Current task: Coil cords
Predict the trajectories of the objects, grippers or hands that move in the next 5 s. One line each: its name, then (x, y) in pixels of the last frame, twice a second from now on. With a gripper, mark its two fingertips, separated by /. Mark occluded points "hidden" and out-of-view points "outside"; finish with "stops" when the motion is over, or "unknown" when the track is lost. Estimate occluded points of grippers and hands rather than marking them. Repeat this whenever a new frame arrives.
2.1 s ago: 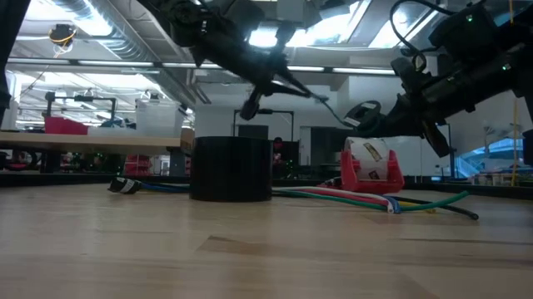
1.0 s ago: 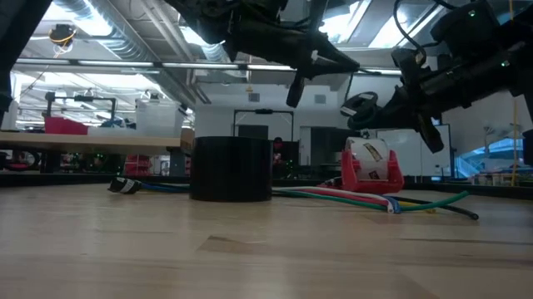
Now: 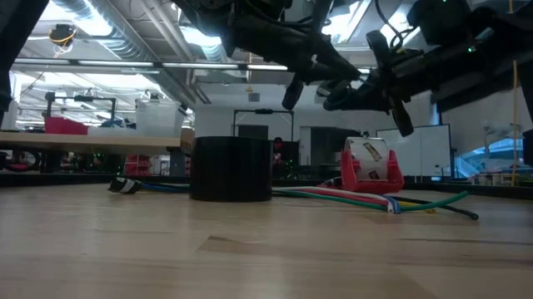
black cord spool: (336, 93) (336, 90) (336, 87) (336, 85) (343, 85) (346, 83) stops
green cord: (346, 88) (345, 90) (344, 91) (343, 93) (344, 97) (343, 93) (339, 84) (331, 83) (326, 82) (327, 81) (330, 80)
robot's left gripper: (359, 75)/(359, 75) (357, 80)/(357, 80) (355, 85)/(355, 85) (348, 97)/(348, 97) (344, 104)/(344, 104) (344, 105)/(346, 102) (345, 103)/(348, 101) (323, 117)/(326, 115) (298, 98)/(301, 97) (302, 95)/(305, 94) (308, 85)/(311, 83)
robot's right gripper: (340, 108)/(340, 108) (337, 101)/(337, 101) (331, 99)/(331, 99) (330, 96)/(330, 97) (348, 101)/(348, 102) (351, 97)/(351, 97) (350, 93)/(350, 93) (350, 91)/(350, 91) (353, 98)/(353, 98) stops

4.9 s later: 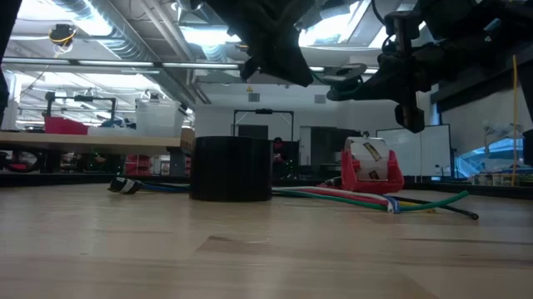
black cord spool: (345, 81) (345, 79) (345, 77) (345, 78) (345, 79) (345, 79) (345, 79) (346, 78) (346, 78) (344, 68) (343, 56)
green cord: (329, 80) (332, 78) (332, 75) (328, 76) (325, 78) (335, 83) (358, 91) (380, 98) (385, 100) (377, 92) (370, 82)
robot's left gripper: (307, 85)/(310, 83) (311, 83)/(313, 81) (309, 74)/(312, 72) (308, 84)/(312, 81) (286, 97)/(290, 94) (278, 82)/(281, 78) (292, 89)/(294, 84) (309, 88)/(311, 82) (315, 83)/(317, 76) (317, 87)/(325, 67) (354, 97)/(366, 87)
robot's right gripper: (353, 97)/(353, 97) (353, 95)/(353, 95) (353, 94)/(353, 94) (353, 95)/(353, 95) (353, 95)/(353, 95) (352, 94)/(353, 95) (352, 94)/(352, 94) (352, 94)/(352, 94) (352, 94)/(352, 94) (344, 84)/(344, 84) (339, 69)/(339, 69)

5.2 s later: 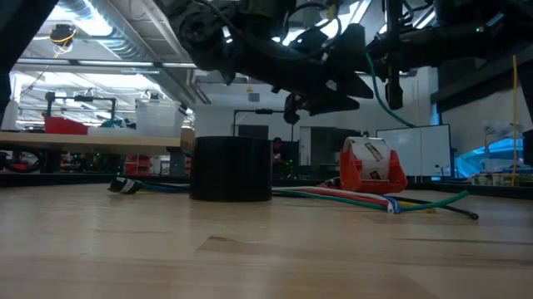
black cord spool: (344, 52) (346, 48) (348, 45) (348, 43) (348, 41) (349, 43) (353, 54) (358, 70) (361, 82) (363, 93) (364, 103)
green cord: (369, 79) (370, 74) (370, 69) (369, 66) (367, 65) (361, 71) (346, 81) (329, 89) (319, 98) (327, 104) (333, 108)
red packing tape dispenser: (372, 166) (372, 166) (372, 166) (372, 166) (372, 166) (372, 166) (359, 165) (344, 163) stops
robot's left gripper: (361, 104)/(373, 95) (377, 97)/(390, 88) (377, 92)/(390, 82) (375, 93)/(388, 84) (378, 90)/(384, 86) (380, 92)/(380, 92) (338, 117)/(338, 117) (301, 119)/(301, 119) (269, 113)/(269, 113) (301, 98)/(301, 98) (287, 109)/(287, 109)
robot's right gripper: (338, 66)/(338, 66) (338, 60)/(338, 60) (337, 52)/(337, 52) (338, 46)/(338, 46) (338, 42)/(338, 43) (338, 44)/(338, 44) (347, 56)/(347, 56) (363, 78)/(363, 78) (371, 97)/(371, 97) (375, 117)/(375, 118) (377, 115)/(377, 116)

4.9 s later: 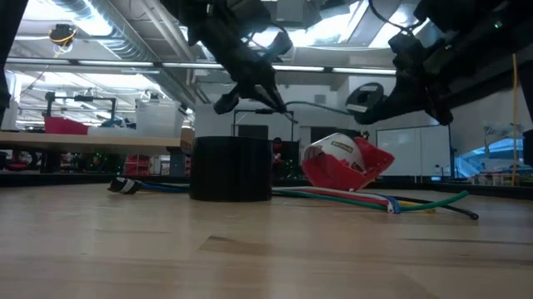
black cord spool: (366, 102) (352, 105) (338, 102) (316, 91) (309, 81) (310, 73) (310, 65) (309, 69) (309, 62) (311, 65) (315, 76)
green cord: (333, 109) (332, 103) (329, 96) (317, 85) (312, 81) (311, 79) (310, 78) (302, 82) (297, 76) (299, 77) (304, 83)
robot's left gripper: (283, 113)/(283, 113) (301, 90)/(301, 90) (306, 81)/(306, 81) (319, 63)/(319, 63) (322, 59)/(322, 59) (314, 76)/(314, 76) (304, 90)/(304, 90) (286, 104)/(286, 104) (277, 109)/(277, 109) (275, 108)/(275, 108) (286, 102)/(286, 102)
robot's right gripper: (378, 119)/(379, 119) (368, 117)/(368, 118) (350, 119)/(351, 119) (330, 107)/(331, 107) (313, 93)/(313, 93) (305, 82)/(305, 82) (319, 78)/(319, 78) (319, 80)/(319, 80) (316, 74)/(316, 75) (320, 76)/(320, 76) (323, 87)/(323, 88)

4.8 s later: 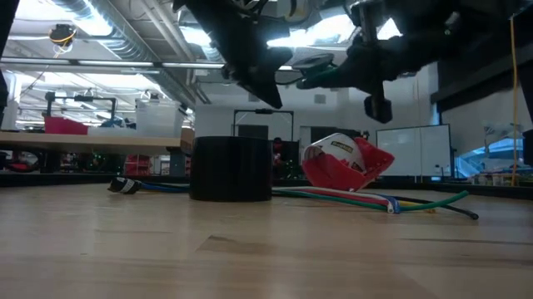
black cord spool: (314, 71) (318, 86) (306, 108) (294, 131) (291, 144) (296, 149) (300, 154) (301, 155) (297, 160) (293, 166) (290, 172)
green cord: (301, 81) (309, 89) (304, 115) (300, 141) (301, 154) (306, 157) (311, 160) (311, 161) (307, 166) (297, 170) (286, 174)
red packing tape dispenser: (346, 163) (346, 163) (346, 163) (346, 163) (351, 163) (360, 165) (369, 166) stops
robot's left gripper: (278, 107)/(278, 107) (294, 96)/(294, 96) (288, 102)/(288, 102) (286, 104)/(286, 104) (287, 104)/(287, 104) (288, 107)/(288, 107) (212, 105)/(212, 105) (173, 81)/(173, 81) (171, 92)/(171, 92) (168, 105)/(168, 105) (151, 144)/(151, 144)
robot's right gripper: (321, 85)/(321, 85) (323, 97)/(323, 97) (315, 114)/(315, 114) (299, 136)/(299, 136) (292, 149)/(292, 149) (307, 155)/(307, 155) (309, 155)/(309, 156) (309, 155)/(309, 156) (305, 158)/(305, 159) (303, 154)/(306, 163) (303, 153)/(306, 163)

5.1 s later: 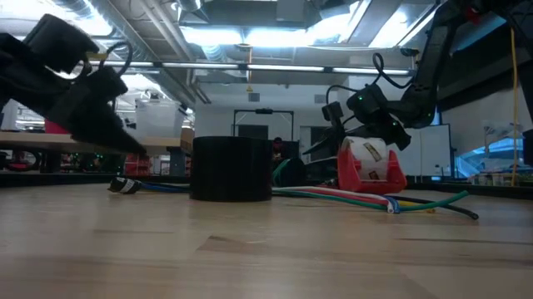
robot's left gripper: (145, 153)/(145, 153) (131, 171)/(131, 171) (131, 171)/(131, 171) (131, 171)/(131, 171) (131, 171)/(131, 171) (131, 171)/(131, 171) (131, 171)/(131, 171) (131, 171)/(131, 171) (131, 171)/(131, 171) (143, 141)/(143, 141) (146, 76)/(146, 76)
robot's right gripper: (303, 153)/(306, 163) (303, 151)/(306, 161) (321, 131)/(325, 139) (360, 116)/(362, 125) (400, 103)/(398, 114) (417, 91)/(414, 103) (426, 67)/(422, 80) (426, 70)/(422, 83) (421, 86)/(417, 99) stops

